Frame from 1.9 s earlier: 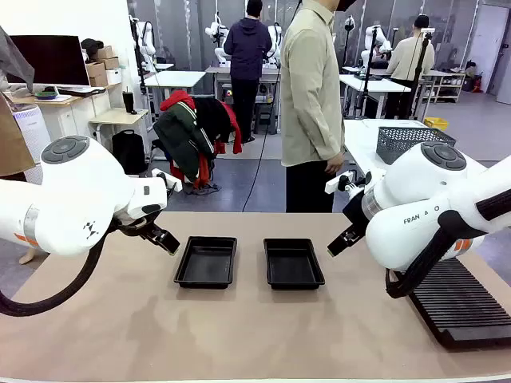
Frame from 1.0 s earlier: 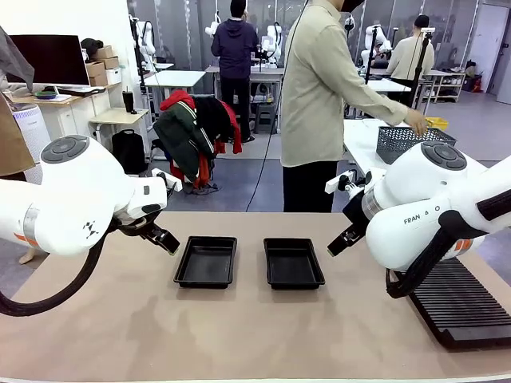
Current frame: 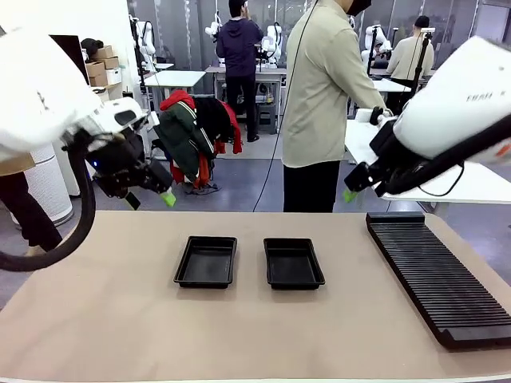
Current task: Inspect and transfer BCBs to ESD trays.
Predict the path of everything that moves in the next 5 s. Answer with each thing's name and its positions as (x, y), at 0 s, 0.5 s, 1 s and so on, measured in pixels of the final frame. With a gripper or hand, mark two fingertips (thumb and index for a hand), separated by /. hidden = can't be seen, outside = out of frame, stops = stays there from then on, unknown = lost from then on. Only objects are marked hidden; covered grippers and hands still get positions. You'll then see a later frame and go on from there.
green circuit board: hidden hidden (401, 87) (402, 93) (410, 98) (413, 98) (410, 98) stops
hand on the left: (412, 144)/(418, 148) (413, 104)/(419, 109) (406, 83)/(410, 89) (401, 87)/(405, 93) (382, 112)/(380, 119) (381, 115)/(379, 123) (396, 103)/(395, 111) (404, 99)/(402, 106) (408, 96)/(406, 104) stops
hand on the right: outside outside (395, 89)/(406, 81) (397, 94)/(410, 81) (401, 101)/(418, 85) (402, 102)/(421, 86) (400, 101)/(416, 91) (399, 100)/(413, 91) (399, 98)/(411, 90) (398, 99)/(409, 91) (398, 100)/(408, 93)
robot's left gripper: (171, 204)/(139, 206) (165, 159)/(132, 171) (159, 127)/(125, 145) (140, 108)/(106, 132) (135, 102)/(101, 128) (133, 96)/(98, 122) (129, 88)/(93, 114) (127, 87)/(90, 112) (123, 85)/(85, 109) (122, 83)/(84, 107) (120, 85)/(81, 107)
robot's right gripper: (376, 195)/(347, 198) (394, 171)/(364, 162) (418, 162)/(388, 142) (430, 153)/(403, 126) (436, 149)/(409, 122) (446, 142)/(419, 114) (461, 128)/(433, 100) (470, 127)/(439, 101) (483, 124)/(451, 97) (493, 119)/(459, 92) (497, 119)/(463, 93)

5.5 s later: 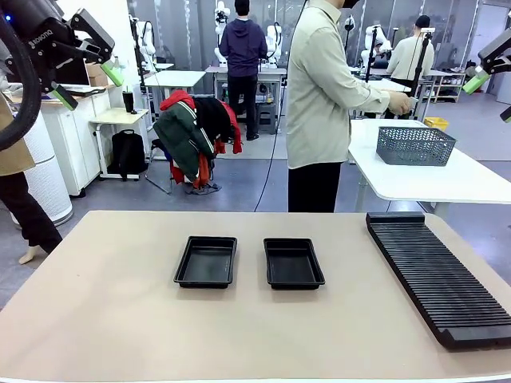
green circuit board: (407, 102) (408, 101) (409, 97) (412, 95) (409, 96) (410, 93) (390, 96) (358, 114) (372, 156) (431, 208) (436, 246)
hand on the left: (410, 100)/(408, 109) (411, 102)/(410, 109) (412, 97)/(412, 103) (410, 97)/(411, 101) (409, 100)/(409, 103) (410, 94)/(411, 100) (394, 95)/(395, 104) (361, 111)/(359, 123) (318, 150)/(314, 167) (269, 184)/(271, 193) (264, 184)/(267, 192)
hand on the right: (398, 101)/(407, 95) (395, 101)/(403, 95) outside outside (358, 117)/(354, 120) (360, 117)/(355, 121) (374, 90)/(381, 90) (367, 108)/(373, 108) (376, 146)/(382, 149) (433, 196)/(440, 199) (437, 236)/(442, 241)

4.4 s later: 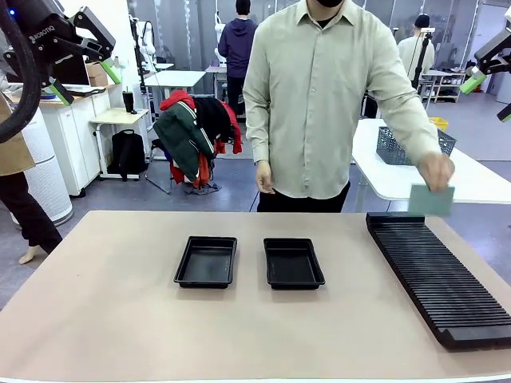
green circuit board: (430, 200) (435, 238) (439, 262) stops
hand on the left: (270, 184)/(272, 193) (265, 184)/(268, 192) (259, 186)/(261, 193) (248, 192)/(248, 199) (249, 201)/(248, 208) (274, 203)/(271, 211) (302, 195)/(297, 202) (329, 177)/(323, 184) (362, 138)/(355, 145) (407, 122)/(403, 129) (412, 138)/(417, 143)
hand on the right: (432, 188)/(439, 191) (436, 228)/(442, 233) (441, 232)/(452, 239) (410, 192)/(424, 201) (355, 176)/(358, 183) (345, 164)/(346, 171) (339, 156)/(339, 162) outside outside outside outside
robot's right gripper: (498, 119)/(463, 94) (498, 119)/(463, 94) (498, 119)/(463, 94) (498, 119)/(463, 94) (498, 119)/(463, 94) (498, 121)/(463, 98) (488, 139)/(462, 138) (474, 165)/(464, 182) (458, 185)/(461, 210) (447, 200)/(458, 228) (444, 218)/(457, 244)

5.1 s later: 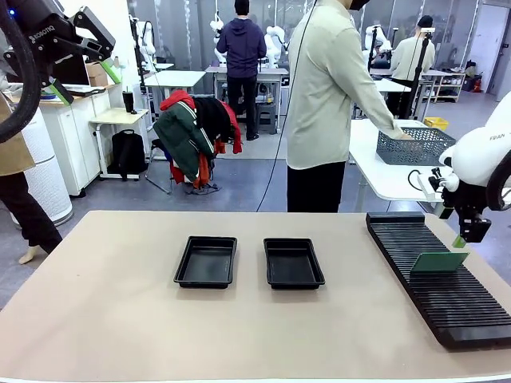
green circuit board: hidden hidden (425, 136) (413, 114) (405, 97) (411, 98) (414, 98) (414, 98) (412, 100) stops
hand on the left: (411, 143)/(418, 148) (414, 143)/(422, 147) (429, 128)/(435, 130) (417, 109)/(421, 113) (405, 96)/(407, 101) (396, 103)/(395, 110) (385, 111)/(382, 120) (384, 111)/(380, 119) (397, 103)/(393, 112) (403, 104)/(400, 113) (409, 102)/(406, 111)
hand on the right: outside outside outside outside (399, 98)/(412, 89) (401, 99)/(418, 86) (402, 101)/(422, 85) (402, 101)/(421, 86) (401, 102)/(416, 91) (399, 103)/(409, 98) (396, 100)/(404, 94)
robot's right gripper: (444, 220)/(457, 246) (443, 232)/(458, 260) (440, 242)/(455, 270) (439, 242)/(453, 271) (439, 243)/(453, 271) (439, 249)/(450, 271) (440, 254)/(448, 269) (445, 259)/(449, 266) (446, 261)/(447, 262) stops

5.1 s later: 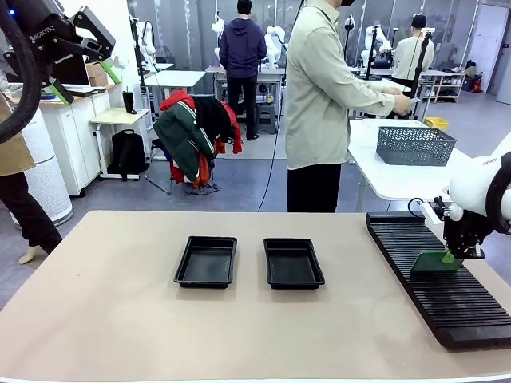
green circuit board: (438, 262) (459, 225) (479, 188) (501, 148) (505, 133) (505, 132) (502, 132) (476, 140) (417, 160) (358, 180) (299, 198)
hand on the left: (410, 101)/(407, 110) (408, 102)/(405, 111) (406, 102)/(403, 111) (407, 102)/(404, 111) (408, 102)/(404, 111) (409, 103)/(407, 110) (411, 98)/(410, 108) (412, 97)/(411, 107) (411, 99)/(409, 106) (396, 111)/(394, 118) (371, 129)/(368, 137)
hand on the right: (395, 100)/(403, 93) (394, 100)/(402, 94) (393, 100)/(401, 94) (393, 100)/(401, 94) (393, 100)/(401, 94) (391, 100)/(398, 95) (383, 99)/(390, 97) (378, 98)/(386, 97) outside outside outside
robot's right gripper: (446, 260)/(447, 261) (456, 236)/(457, 237) (490, 183)/(490, 183) outside outside outside outside (490, 132)/(491, 132) (423, 156)/(423, 156) (345, 188)/(345, 188) (277, 211)/(277, 210)

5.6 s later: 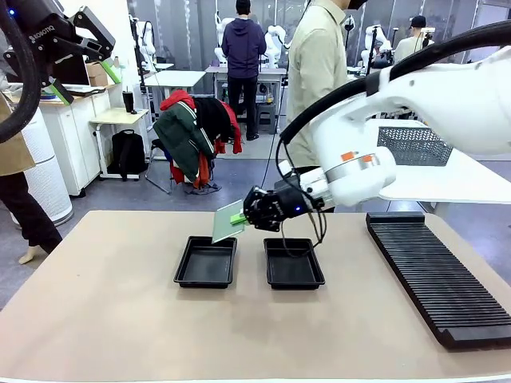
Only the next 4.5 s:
green circuit board: (228, 221) (215, 240) (209, 252) (207, 257) (206, 259) (206, 261) (208, 263) (209, 266) stops
hand on the left: (342, 152)/(338, 160) (340, 164)/(336, 170) (325, 171)/(321, 178) (333, 161)/(330, 169) (348, 147)/(345, 155) (369, 133)/(367, 142) (408, 128)/(410, 136) (411, 143)/(418, 147) (412, 138)/(418, 143) (412, 132)/(418, 138)
robot's right gripper: (231, 224)/(231, 223) (217, 242)/(217, 242) (212, 254)/(211, 253) (208, 262)/(207, 261) (207, 262)/(207, 262) (208, 262)/(207, 262) (213, 264)/(206, 258) (221, 267)/(204, 258) (237, 253)/(206, 246) (242, 231)/(207, 230)

